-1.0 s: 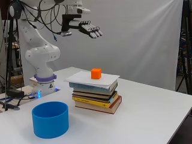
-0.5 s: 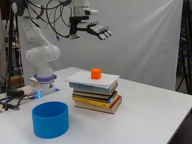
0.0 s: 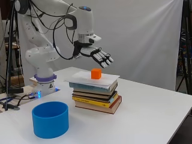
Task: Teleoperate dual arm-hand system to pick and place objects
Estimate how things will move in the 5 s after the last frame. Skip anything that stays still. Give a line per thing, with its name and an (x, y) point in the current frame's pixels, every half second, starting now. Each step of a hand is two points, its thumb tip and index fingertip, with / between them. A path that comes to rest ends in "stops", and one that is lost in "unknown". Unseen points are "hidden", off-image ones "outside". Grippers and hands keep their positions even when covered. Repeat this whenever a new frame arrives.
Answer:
orange cube: (96, 74) (96, 74) (96, 73) (97, 71) (94, 74) (94, 75) (94, 75) (95, 62) (98, 54) (100, 51) (99, 64)
robot hand: (105, 60)/(112, 61) (99, 64)/(106, 65) (100, 66)/(107, 66) (99, 62)/(103, 62) (106, 32)/(113, 30) (99, 58)/(106, 57) (98, 69)/(105, 69) (97, 58)/(100, 58) (99, 50)/(104, 49) (102, 45)/(107, 45) (104, 55)/(111, 55)

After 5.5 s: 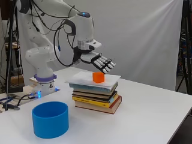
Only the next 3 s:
orange cube: (98, 77) (95, 73) (92, 43) (72, 61) (52, 80) (52, 86) (54, 106)
robot hand: (107, 64)/(115, 66) (97, 70)/(100, 71) (95, 38)/(98, 39) (78, 57)/(78, 59) (62, 76)/(57, 79) (63, 82)/(58, 85) (69, 91)/(61, 102)

